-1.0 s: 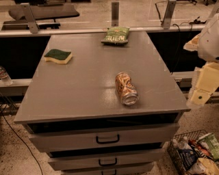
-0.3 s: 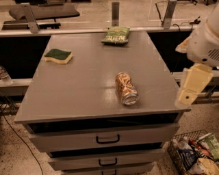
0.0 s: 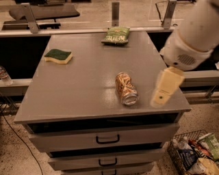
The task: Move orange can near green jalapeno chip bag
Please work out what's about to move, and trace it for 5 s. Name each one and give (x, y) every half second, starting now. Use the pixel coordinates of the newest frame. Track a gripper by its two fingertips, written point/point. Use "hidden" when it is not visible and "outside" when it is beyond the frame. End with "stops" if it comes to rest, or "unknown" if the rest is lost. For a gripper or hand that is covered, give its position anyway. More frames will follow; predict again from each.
crushed orange can: (126, 89) (126, 89) (126, 89) (127, 88) (127, 87) (128, 82) (130, 69) (131, 59) (130, 56) (134, 49) (140, 38)
robot gripper: (156, 105)/(160, 53) (130, 101)/(145, 64) (116, 95)/(136, 70) (116, 94)/(136, 75) (116, 93)/(135, 80) (117, 87)/(135, 80) (120, 74)/(134, 66) (121, 64)/(133, 56) (120, 62)/(132, 54) (125, 55)/(135, 46) (131, 43)/(138, 33)

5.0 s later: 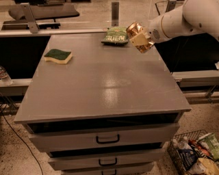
crushed orange can: (140, 38) (136, 33) (132, 29) (132, 29) (132, 31) (132, 34) (131, 35) (128, 39) (120, 46) (117, 48) (116, 48)
robot gripper: (131, 43)/(138, 33) (127, 38)/(134, 28) (125, 33)/(132, 24) (125, 33)/(132, 23) (126, 36)/(133, 26) (125, 38)/(132, 28) (125, 38)/(131, 29) (123, 41)/(132, 29) (121, 47)/(138, 27) (123, 47)/(142, 27) (130, 47)/(152, 25)

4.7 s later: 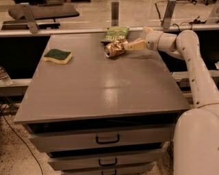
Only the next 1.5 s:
robot gripper: (124, 47)/(144, 27) (133, 46)/(157, 24) (143, 45)/(169, 20) (149, 45)/(177, 18)

